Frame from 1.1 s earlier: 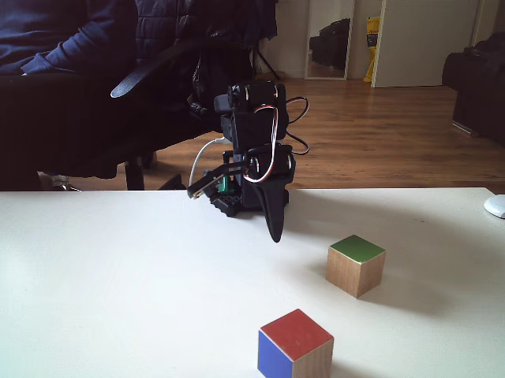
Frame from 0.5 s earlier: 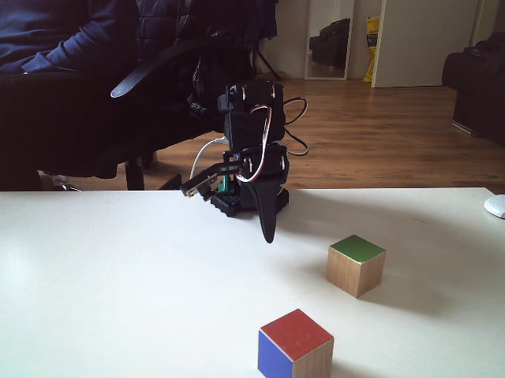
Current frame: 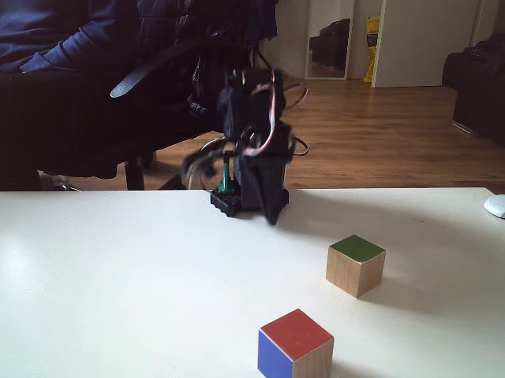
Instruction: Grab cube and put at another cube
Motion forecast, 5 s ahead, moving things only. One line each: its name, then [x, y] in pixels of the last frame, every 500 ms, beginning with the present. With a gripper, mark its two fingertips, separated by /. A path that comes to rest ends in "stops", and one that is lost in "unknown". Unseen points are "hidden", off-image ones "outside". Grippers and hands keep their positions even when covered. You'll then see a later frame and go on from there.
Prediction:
green-topped wooden cube: [356, 265] [356, 265] [356, 265] [356, 265] [356, 265] [356, 266] [356, 263] [354, 245] [353, 228] [329, 244] [298, 279]
gripper: [284, 231]/[284, 231] [317, 182]/[333, 176] [324, 207]/[363, 217] [345, 222]/[382, 240] [347, 228]/[384, 249] [349, 246]/[387, 270] [350, 268]/[383, 292] [355, 269]/[386, 292] [361, 235]/[395, 252] [342, 239]/[370, 259] [304, 289]/[323, 320]

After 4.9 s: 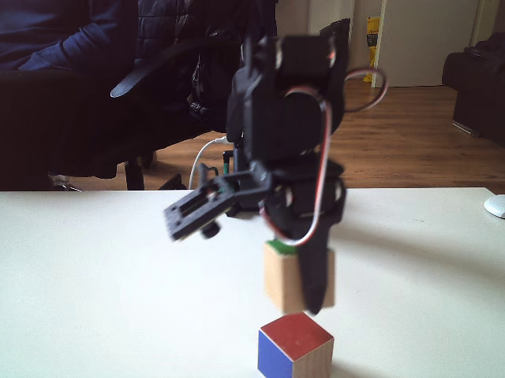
green-topped wooden cube: [299, 275] [293, 295] [297, 300] [300, 300] [298, 305] [297, 309] stops
gripper: [311, 281]/[332, 310] [301, 302]/[320, 336] [305, 307]/[324, 341] [308, 306]/[329, 343] [308, 305]/[330, 352] [314, 284]/[338, 328] [343, 114]/[385, 90] [314, 160]/[329, 135] [304, 215]/[304, 215] [292, 245]/[292, 245] [282, 245]/[282, 245]

